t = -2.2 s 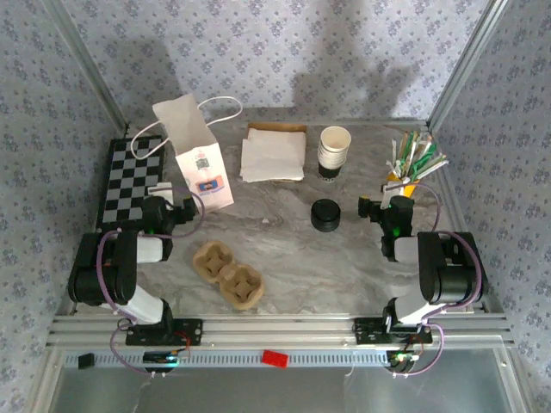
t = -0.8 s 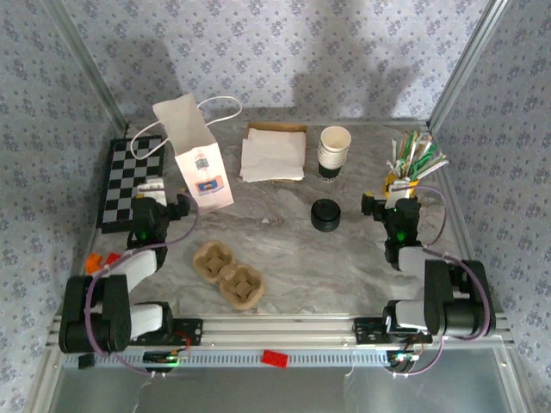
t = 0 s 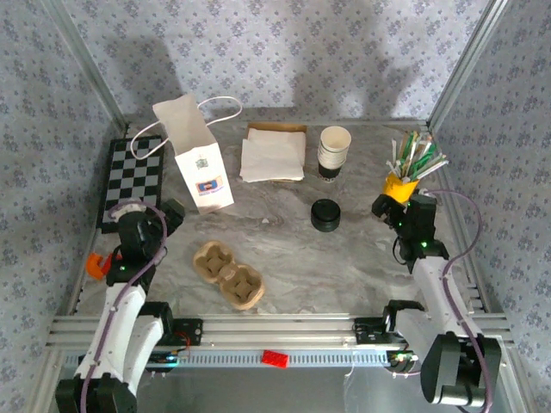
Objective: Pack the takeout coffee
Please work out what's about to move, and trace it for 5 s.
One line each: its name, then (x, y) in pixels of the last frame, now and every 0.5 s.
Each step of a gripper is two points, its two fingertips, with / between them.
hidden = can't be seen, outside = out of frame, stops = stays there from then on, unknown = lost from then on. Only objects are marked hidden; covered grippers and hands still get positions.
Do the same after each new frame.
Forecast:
black paper coffee cup: (333, 148) (333, 148) (333, 148) (333, 148) (333, 146) (339, 152) (355, 176) (363, 201) (360, 229) (358, 247) (359, 247)
robot's left gripper: (153, 223)/(173, 204) (199, 228)/(226, 220) (239, 202)/(269, 204) (249, 197)/(279, 200) (251, 193)/(280, 196) (251, 189)/(281, 192) (255, 193)/(285, 196) (259, 201)/(288, 204) (260, 202)/(289, 204) (260, 204)/(289, 206) (254, 199)/(284, 201)
robot's right gripper: (382, 201)/(407, 218) (347, 182)/(377, 192) (346, 145)/(364, 151) (345, 136)/(355, 139) (349, 139)/(351, 139) (351, 131)/(352, 131) (377, 139)/(377, 139) (383, 213)/(383, 213) (375, 240)/(376, 240) (372, 240)/(380, 244) (345, 215)/(365, 216)

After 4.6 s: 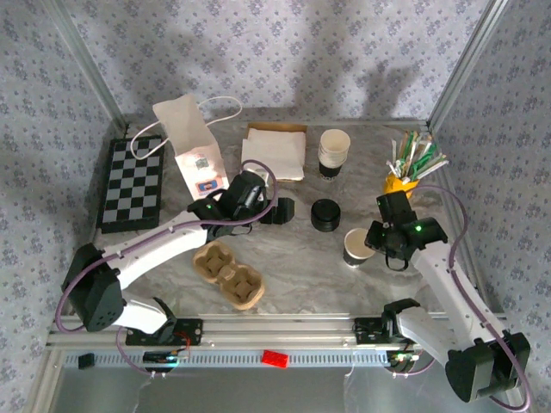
robot's left gripper: (260, 203)/(289, 206) (250, 198)/(281, 200) (237, 204)/(267, 203) (236, 204)/(266, 203) (235, 205)/(266, 203) (236, 205)/(266, 204) (237, 206)/(267, 205) (259, 208)/(280, 205) (291, 214)/(300, 209) (306, 212)/(312, 208) (308, 213)/(312, 210)
robot's right gripper: (372, 240)/(381, 244) (335, 211)/(357, 211) (315, 210)/(341, 205) (314, 212)/(338, 206) (316, 211)/(339, 206) (317, 209)/(338, 205) (320, 199)/(343, 196) (321, 204)/(342, 203) stops

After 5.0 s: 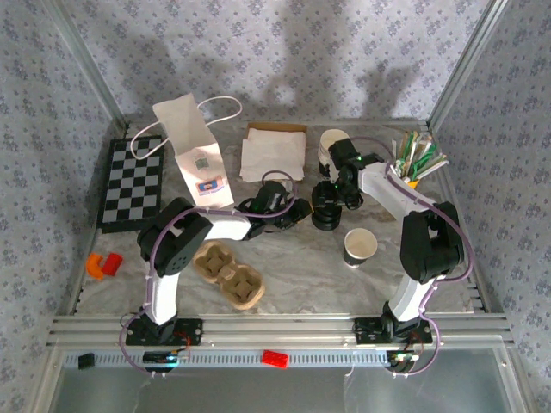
black plastic cup lid: (327, 206) (350, 205) (362, 242) (361, 243) (360, 244) (359, 245) (361, 244) (361, 244) (361, 244) (358, 241) (356, 238)
robot's left gripper: (308, 213)/(312, 210) (303, 208)/(310, 205) (303, 218)/(313, 216) (301, 221)/(312, 219) (300, 220)/(312, 219) (303, 217)/(315, 216) (326, 217)/(337, 217) (341, 233)/(350, 235) (345, 233)/(352, 235) (347, 233)/(352, 235) (352, 222)/(357, 225)
robot's right gripper: (318, 204)/(339, 204) (337, 201)/(361, 201) (351, 237)/(377, 238) (349, 242)/(374, 243) (349, 242)/(375, 243) (347, 241)/(377, 243) (362, 234)/(382, 241) (372, 243)/(379, 247) (373, 247)/(376, 248) (372, 247)/(374, 249) (364, 245)/(369, 248)

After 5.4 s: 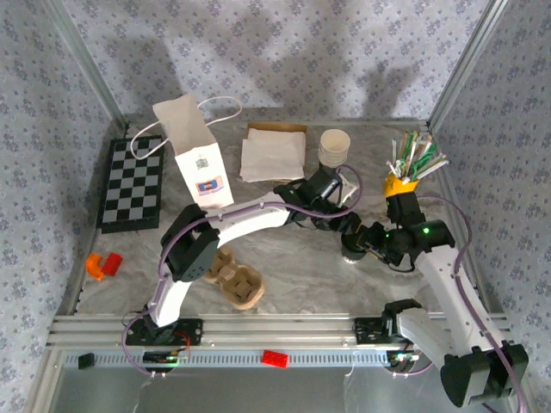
robot's left gripper: (349, 221)/(358, 225) (334, 222)/(346, 225) (340, 229)/(350, 231) (345, 230)/(353, 232) stops
robot's right gripper: (362, 245)/(370, 251) (370, 237)/(378, 243) (369, 238)/(375, 243) (370, 240)/(377, 246) (368, 240)/(376, 246) (366, 234)/(377, 246) (367, 234)/(378, 246) (365, 236)/(373, 246) (371, 231)/(382, 243) (369, 235)/(377, 240) (369, 237)/(376, 241)

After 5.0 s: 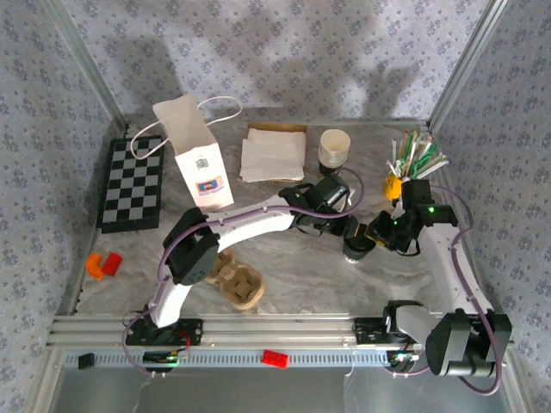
black paper coffee cup: (358, 244) (356, 241) (354, 240) (354, 240) (355, 240) (355, 240) (352, 241) (349, 241) (347, 240) (346, 238) (346, 235)
black plastic cup lid: (360, 237) (357, 236) (355, 234) (356, 234) (356, 234) (356, 234) (354, 235) (351, 235) (348, 234) stops
robot's left gripper: (344, 228)/(352, 230) (344, 225)/(353, 227) (346, 220)/(355, 222) (336, 214)/(348, 217) (338, 232)/(350, 233) (338, 233)/(348, 235) (338, 225)/(347, 227) (340, 212)/(351, 216) (327, 224)/(336, 226) (334, 228)/(338, 229) (335, 227)/(336, 227)
robot's right gripper: (369, 237)/(376, 241) (365, 235)/(373, 242) (359, 234)/(368, 244) (364, 224)/(377, 235) (365, 222)/(374, 228) (365, 222)/(372, 227) (366, 225)/(373, 232) (369, 234)/(378, 242) (358, 233)/(366, 237) stops

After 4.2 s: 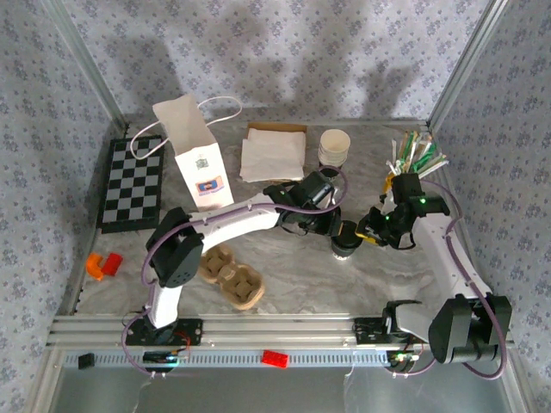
robot's left gripper: (329, 228)/(336, 229) (335, 228)/(336, 229) (337, 224)/(340, 224) (337, 212)/(345, 213) (332, 216)/(341, 217) (333, 218)/(339, 219) (334, 217)/(339, 218) (335, 216)/(340, 217) (336, 206)/(345, 208) (282, 203)/(294, 206) (201, 229)/(214, 227)
robot's right gripper: (359, 234)/(365, 237) (359, 236)/(362, 238) (358, 234)/(363, 237) (356, 224)/(364, 232) (351, 227)/(359, 232) (351, 230)/(357, 234) (360, 217)/(367, 221) (359, 217)/(363, 220) (362, 215)/(370, 220) (338, 215)/(355, 216) (269, 249)/(288, 236)

